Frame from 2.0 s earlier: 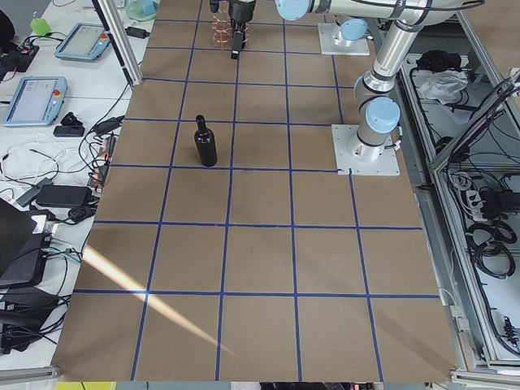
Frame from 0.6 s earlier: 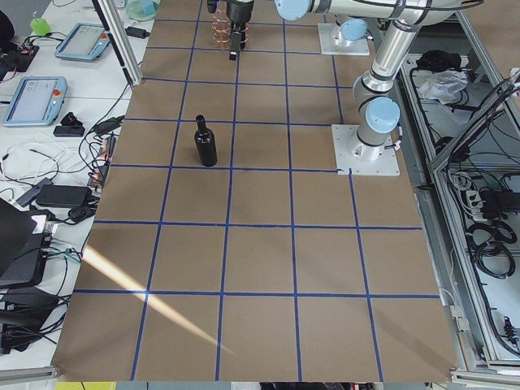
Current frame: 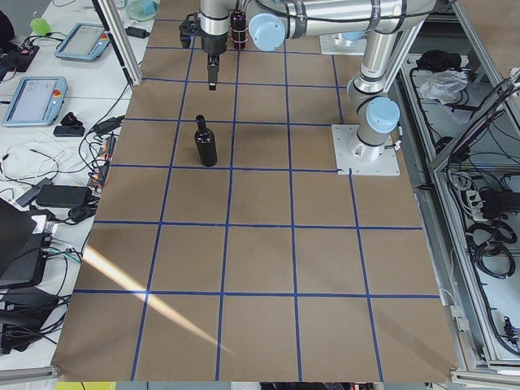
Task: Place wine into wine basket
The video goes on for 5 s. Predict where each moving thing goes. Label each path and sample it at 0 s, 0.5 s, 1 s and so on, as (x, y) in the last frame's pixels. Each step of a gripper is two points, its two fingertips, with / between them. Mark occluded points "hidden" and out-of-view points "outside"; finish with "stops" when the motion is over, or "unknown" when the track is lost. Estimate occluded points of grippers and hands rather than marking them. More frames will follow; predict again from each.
dark wine bottle: (206, 144) (206, 144) (206, 141) (206, 137) (216, 123) (241, 96) (258, 93) stops
robot's left gripper: (209, 99)/(211, 81) (203, 123)/(204, 105) (203, 129)/(204, 114) (203, 126)/(204, 119) (213, 107)/(213, 100) (240, 78)/(239, 72) (261, 75)/(260, 69) (263, 73)/(262, 67) (253, 76)/(252, 71) (257, 79)/(256, 74) (258, 79)/(257, 73)

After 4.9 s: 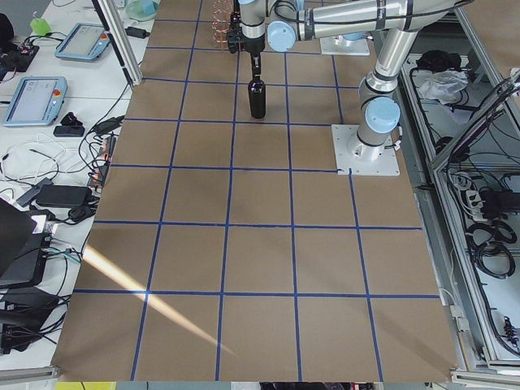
robot's left gripper: (258, 79)/(257, 73) (257, 79)/(256, 69) (255, 53)/(251, 37) (251, 51)/(247, 34) (252, 69)/(246, 50) (260, 80)/(250, 60) stops
robot's right gripper: outside outside outside outside outside (263, 26)/(269, 15) (265, 49)/(270, 36) (258, 62)/(265, 49) (257, 67)/(263, 55) (253, 72)/(259, 59) (252, 78)/(256, 67)

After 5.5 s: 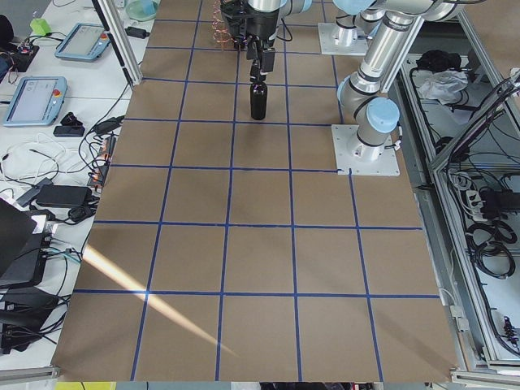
robot's right gripper: (252, 80)/(256, 70) (254, 81)/(257, 72) (256, 81)/(258, 76) (256, 78)/(257, 74) (253, 62)/(254, 61) (251, 65)/(254, 59) (255, 76)/(260, 63) (260, 82)/(264, 68) (262, 84)/(265, 72) (264, 85)/(266, 75) (266, 85)/(268, 79)

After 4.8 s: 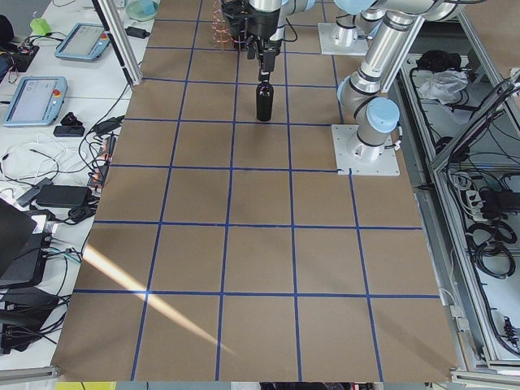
dark wine bottle: (264, 98) (264, 99) (264, 100) (262, 93) (260, 85) (258, 78) hidden hidden hidden hidden hidden
robot's left gripper: (262, 80)/(251, 61) (261, 80)/(251, 60) (261, 79)/(251, 59) (261, 79)/(251, 59) (261, 79)/(251, 59) (261, 79)/(251, 59) (261, 79)/(251, 59) (261, 79)/(251, 59) (261, 79)/(251, 59) (261, 79)/(251, 59) (254, 68)/(245, 46)
robot's right gripper: (266, 85)/(267, 78) (267, 85)/(268, 79) (268, 83)/(268, 79) (267, 81)/(268, 76) (265, 74)/(266, 70) (262, 56)/(262, 52) (253, 20)/(253, 15) outside outside outside outside

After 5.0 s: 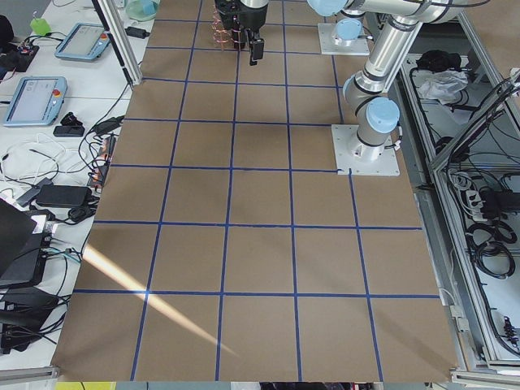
robot's left gripper: (253, 67)/(245, 45) (253, 60)/(246, 42) (246, 63)/(245, 47) (241, 64)/(240, 47) (242, 64)/(242, 46) (248, 63)/(247, 46) stops

